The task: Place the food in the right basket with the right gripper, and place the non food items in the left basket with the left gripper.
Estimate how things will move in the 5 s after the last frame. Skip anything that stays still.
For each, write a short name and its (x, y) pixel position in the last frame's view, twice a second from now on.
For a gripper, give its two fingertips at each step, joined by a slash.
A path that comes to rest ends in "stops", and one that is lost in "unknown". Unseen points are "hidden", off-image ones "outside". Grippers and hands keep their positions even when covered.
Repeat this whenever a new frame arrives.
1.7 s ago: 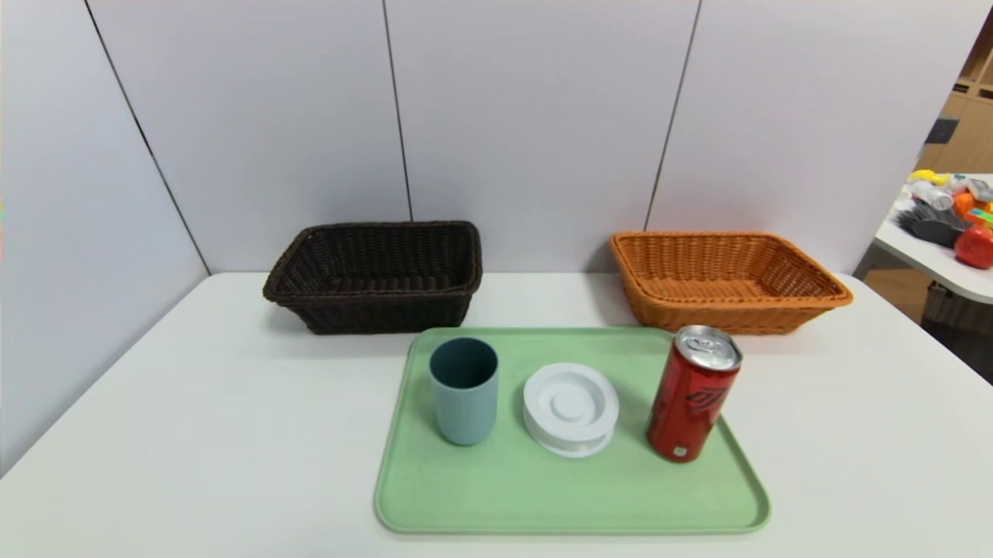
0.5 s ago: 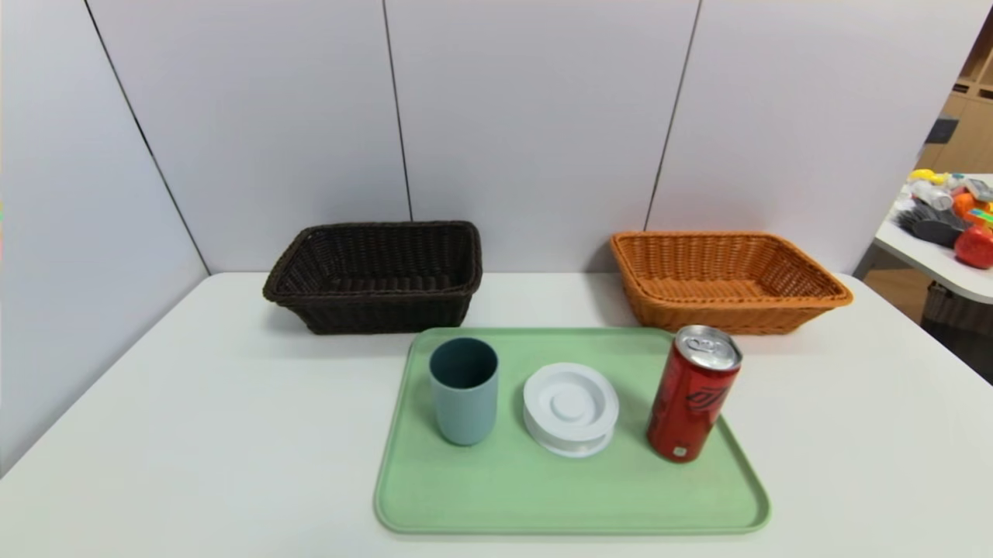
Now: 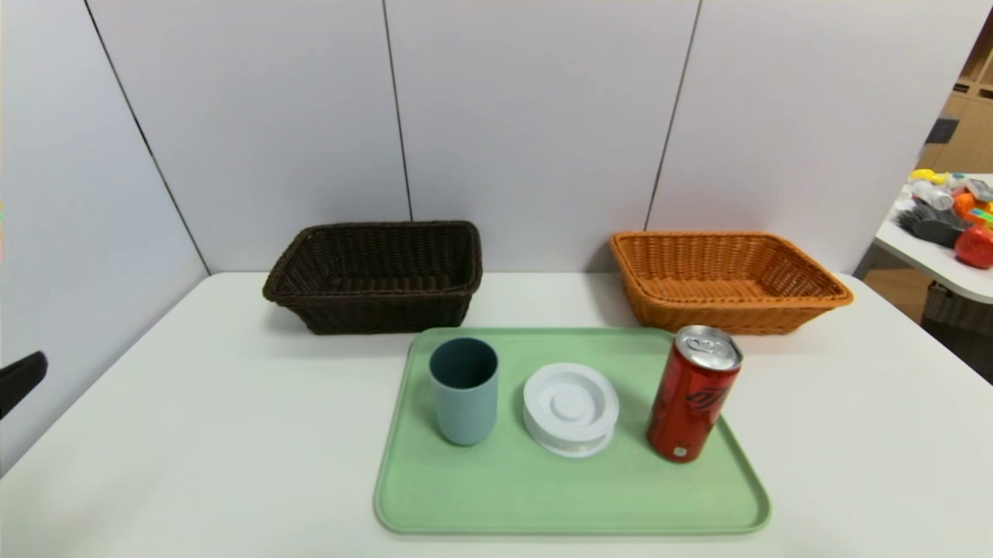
red soda can: (692, 394) (692, 394) (692, 394) (692, 394) (692, 394) (692, 394) (692, 394) (692, 394) (692, 390) (690, 388) (685, 336)
robot's left gripper: outside/(23, 341) (66, 277)/(171, 307) (128, 298)/(222, 322) (151, 300)/(241, 324) (171, 307)/(258, 330) (178, 313)/(264, 337) (186, 324)/(271, 349) (187, 338)/(271, 364) (186, 338)/(271, 365) (187, 341)/(271, 367) (188, 346)/(272, 373)
robot's right gripper: outside (897, 431)/(957, 368) (795, 434)/(850, 380) (743, 423)/(797, 377) (705, 406)/(757, 364) (678, 406)/(728, 365) (663, 399)/(713, 361) (651, 390)/(701, 353) (650, 381)/(681, 359) (651, 380)/(683, 360) (642, 330)/(679, 312)

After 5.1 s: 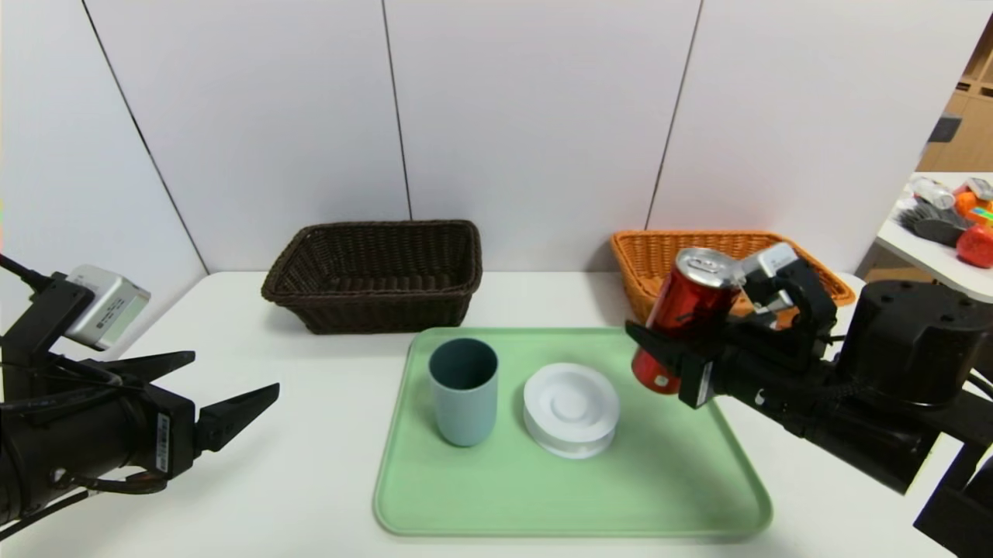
red soda can: (684, 319) (709, 273) (733, 226) (749, 191) (726, 215) (713, 236) (711, 247) stops
robot's left gripper: (188, 348)/(272, 375) (183, 353)/(268, 381) (180, 338)/(265, 365) (180, 338)/(266, 365) (186, 343)/(270, 370) (190, 341)/(274, 368) (189, 341)/(273, 368) (186, 337)/(270, 363) (176, 324)/(264, 350) (164, 310)/(254, 336) (168, 322)/(259, 353)
robot's right gripper: (642, 312)/(681, 294) (672, 195)/(715, 186) (720, 161)/(761, 156) (722, 178)/(758, 175) (703, 203)/(735, 201) (691, 224)/(722, 223) (688, 227)/(727, 224) (689, 218)/(739, 215) (736, 134)/(804, 128) (831, 79)/(922, 72) (916, 242)/outside

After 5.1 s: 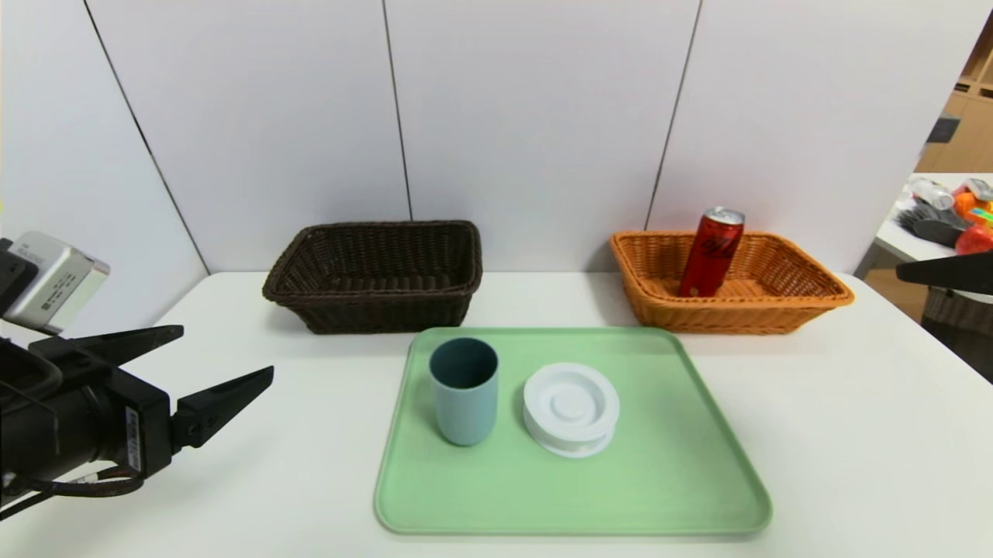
light blue cup: (464, 391) (464, 391) (464, 391) (464, 391) (464, 391) (464, 391) (464, 391) (464, 390) (466, 387) (456, 344) (416, 283)
robot's left gripper: (175, 322)/(266, 356) (254, 355)/(330, 414) (339, 348)/(411, 409) (395, 363)/(466, 420) (426, 363)/(497, 416) (446, 356)/(515, 404) (453, 360)/(522, 403) (455, 363)/(524, 405) (466, 364)/(512, 391) (456, 335)/(505, 360) (405, 241)/(459, 255)
robot's right gripper: (920, 250)/outside (933, 265)/outside (948, 272)/outside (926, 334)/outside (903, 401)/outside (898, 400)/(987, 367) (898, 403)/(987, 370) (899, 403)/(989, 370) (899, 404)/(989, 371) (898, 414)/(987, 380) (902, 420)/(991, 386)

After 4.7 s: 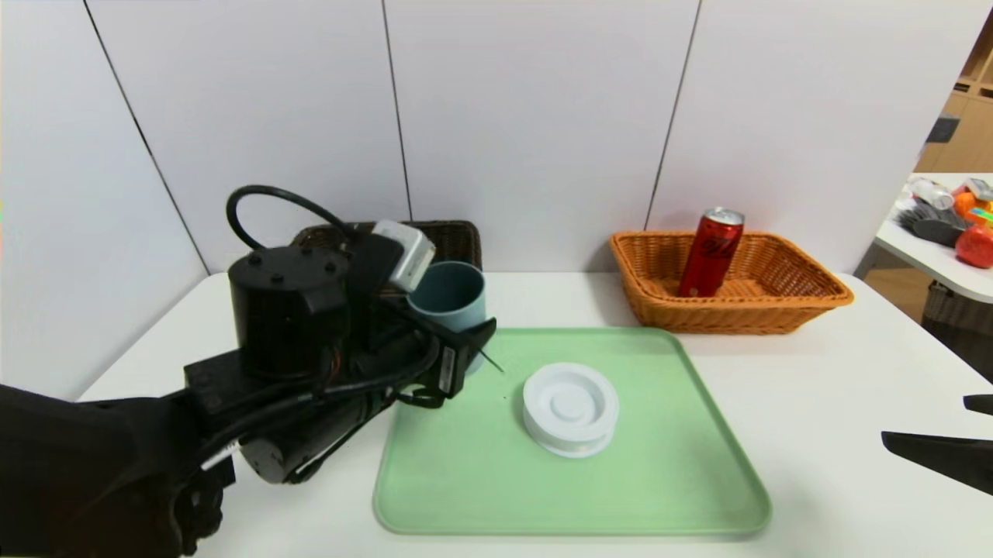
light blue cup: (448, 318) (387, 253) (344, 217) (335, 226) (346, 260) (399, 268) (410, 278) (411, 285) hidden hidden hidden
robot's left gripper: (443, 297)/(496, 318) (368, 201)/(422, 210) (327, 193)/(377, 200) (319, 202)/(365, 207) (323, 206)/(375, 212) (320, 201)/(381, 208) (327, 179)/(394, 186) (388, 205)/(463, 218) (457, 272)/(543, 299) (485, 325)/(566, 361) (496, 336)/(572, 372)
robot's right gripper: (900, 419)/(990, 386) (905, 422)/outside (907, 424)/outside (903, 429)/(991, 394) (902, 428)/(991, 394) (901, 426)/(991, 394) (902, 424)/(991, 393) (913, 420)/outside (917, 390)/outside (911, 384)/outside (910, 386)/outside

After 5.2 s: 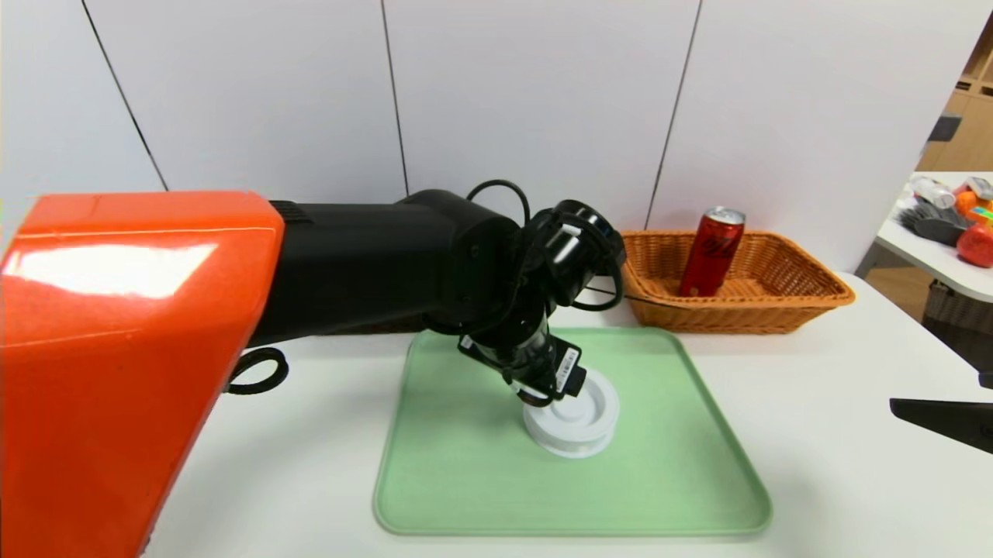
robot's left gripper: (498, 341)/(573, 378) (498, 352)/(571, 387) (486, 352)/(560, 382) (481, 352)/(554, 382) (482, 359)/(553, 390) (482, 362)/(553, 393) (481, 363)/(551, 394) (481, 364)/(551, 394) (479, 365)/(550, 396) (479, 366)/(550, 396) (497, 375)/(532, 390)

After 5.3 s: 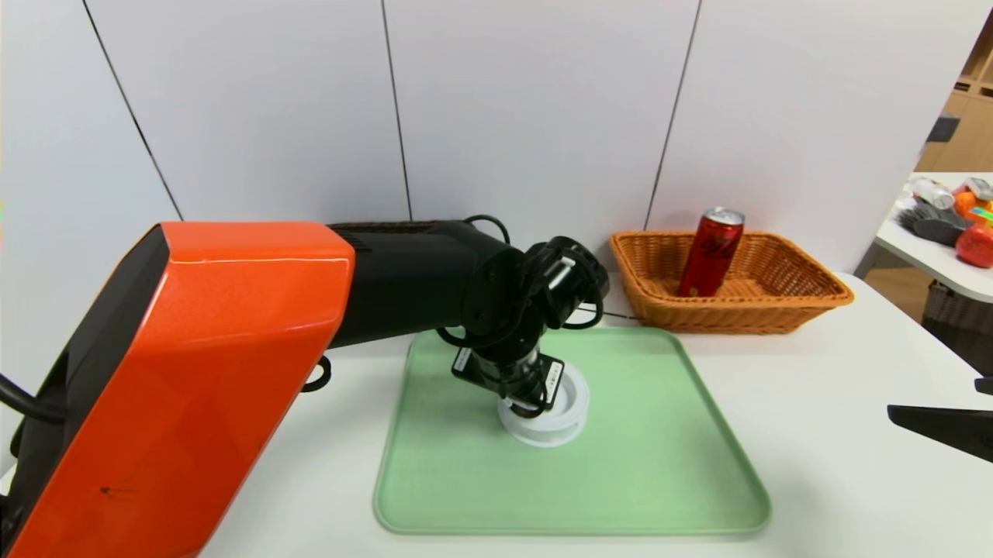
white plastic spool: (543, 401) (549, 391) (555, 378) (559, 351) (495, 283) (413, 223) (359, 211) (351, 241) (355, 258) (352, 265) (351, 282)
robot's left gripper: (510, 380)/(518, 383) (513, 376)/(520, 379) (525, 349)/(532, 351) (527, 326)/(535, 328) (472, 256)/(481, 257) (358, 197)/(366, 197) (315, 194)/(322, 194) (317, 228)/(323, 228) (321, 245)/(328, 245) (320, 254)/(326, 254) (308, 256)/(338, 255)
robot's right gripper: (907, 394)/outside (906, 395)/outside (902, 402)/outside (902, 407)/outside stops

